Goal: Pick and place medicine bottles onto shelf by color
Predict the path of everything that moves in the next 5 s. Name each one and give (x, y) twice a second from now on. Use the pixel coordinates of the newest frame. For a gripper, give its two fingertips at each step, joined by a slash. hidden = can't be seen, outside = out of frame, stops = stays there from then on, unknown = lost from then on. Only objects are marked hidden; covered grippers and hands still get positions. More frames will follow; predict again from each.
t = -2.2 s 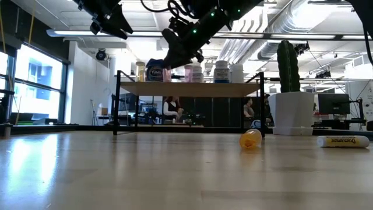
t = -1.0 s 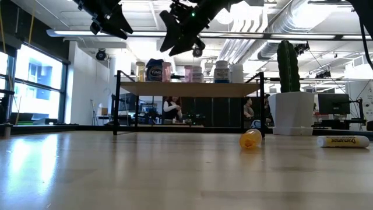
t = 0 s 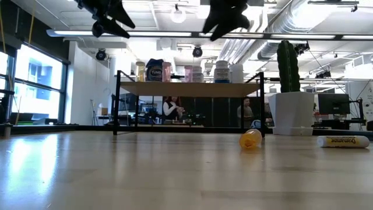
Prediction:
robot's left gripper: (130, 37)/(134, 28) (135, 27)/(139, 13) (134, 16)/outside (129, 5)/outside (128, 2)/outside (128, 3)/outside (128, 3)/outside (128, 3)/outside (128, 3)/outside outside outside
robot's right gripper: (204, 34)/(210, 40) (272, 21)/(276, 32) (365, 12)/(362, 28) outside outside outside outside outside outside (265, 10)/(265, 19) outside

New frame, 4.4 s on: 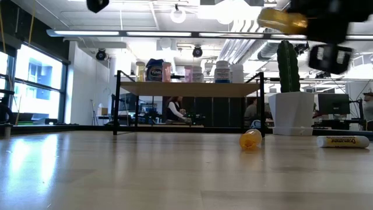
robot's right gripper: (285, 17)/(285, 27) outside outside outside outside outside outside outside outside outside outside

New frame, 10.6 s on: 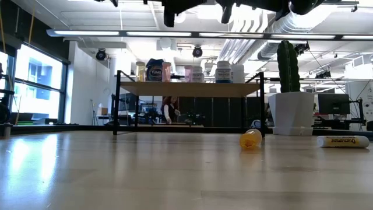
yellow pill bottle: hidden (202, 2) (204, 30) (199, 57) (210, 70) (214, 73) stops
robot's left gripper: outside (196, 28)/(201, 15) (174, 31)/(178, 21) (160, 20)/(164, 11) (159, 19)/(163, 10) (159, 19)/(163, 10) (159, 19)/(163, 10) (159, 20)/(163, 11) (158, 22)/(163, 11) (155, 9)/outside (141, 24)/(148, 14)
robot's right gripper: outside outside/(203, 2) (201, 25)/(202, 28) (195, 54)/(197, 56) (205, 67)/(207, 69) (209, 71)/(211, 72) (208, 71)/(212, 73) (203, 53)/(209, 57) (199, 29)/(204, 35) (214, 13)/(219, 21) (241, 2)/(245, 13)

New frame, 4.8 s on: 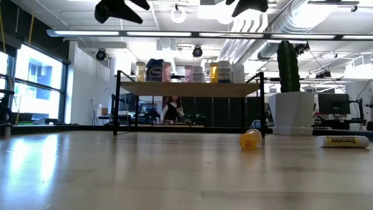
orange pill bottle: (251, 139) (251, 139) (251, 139) (251, 139) (251, 139) (251, 139) (247, 139) (221, 128) (196, 118) (139, 48) hidden
robot's left gripper: (143, 22)/(149, 10) (141, 24)/(147, 15) (141, 23)/(147, 15) (142, 22)/(145, 17) (134, 19)/(138, 14) (132, 16)/(136, 10) (132, 16)/(136, 10) (126, 24)/(128, 20) (111, 24)/(105, 10) (100, 14)/outside (90, 4)/outside
robot's right gripper: (228, 7)/(232, 17) (254, 2)/(261, 12) (267, 21)/(282, 25) (238, 52)/(258, 56) (237, 97)/(260, 98) (240, 137)/(264, 137) (239, 144)/(262, 143) (243, 146)/(252, 145) (192, 121)/(201, 124) (135, 49)/(143, 55) outside

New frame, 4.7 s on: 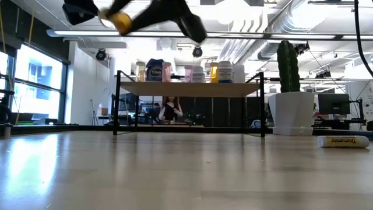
orange pill bottle: (116, 20) hidden hidden hidden hidden hidden hidden (100, 12) (108, 23) (118, 36) (128, 49)
robot's left gripper: (98, 13)/outside outside (88, 2)/outside outside outside outside outside (95, 5)/outside (110, 31)/(108, 22) (121, 30)/(122, 27) (127, 44)/(130, 42)
robot's right gripper: (112, 19)/(119, 28) outside outside outside outside outside outside outside/(113, 9) (134, 8)/(143, 22) (154, 16)/(162, 26) (182, 25)/(189, 32)

